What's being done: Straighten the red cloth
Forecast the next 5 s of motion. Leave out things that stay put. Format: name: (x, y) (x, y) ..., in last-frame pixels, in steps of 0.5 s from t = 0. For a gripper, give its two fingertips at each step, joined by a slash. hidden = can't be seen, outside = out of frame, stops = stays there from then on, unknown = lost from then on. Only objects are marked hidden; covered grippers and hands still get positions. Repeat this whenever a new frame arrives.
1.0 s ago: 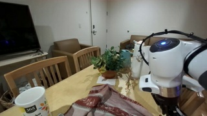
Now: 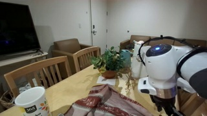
red patterned cloth: (107, 105) (107, 105) (107, 105) (107, 105) (107, 105) (113, 105) (129, 104) (136, 102) (135, 102) (133, 101) (130, 101)
gripper: (160, 111)/outside (156, 112)/outside (156, 114)/outside outside (158, 115)/outside (162, 103)/(163, 103) (181, 87)/(182, 87) (184, 80)/(185, 81) (183, 80)/(184, 81) (171, 72)/(172, 72) (166, 73)/(167, 73)

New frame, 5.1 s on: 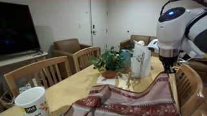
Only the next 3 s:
red patterned cloth: (130, 101) (131, 100) (129, 101) (127, 102) (123, 103) stops
gripper: (166, 72)/(166, 72) (166, 71)/(166, 71) (168, 75)/(168, 76) (169, 75)/(170, 78) (165, 69)/(168, 78) (163, 74)/(168, 86) (161, 81)/(169, 96)

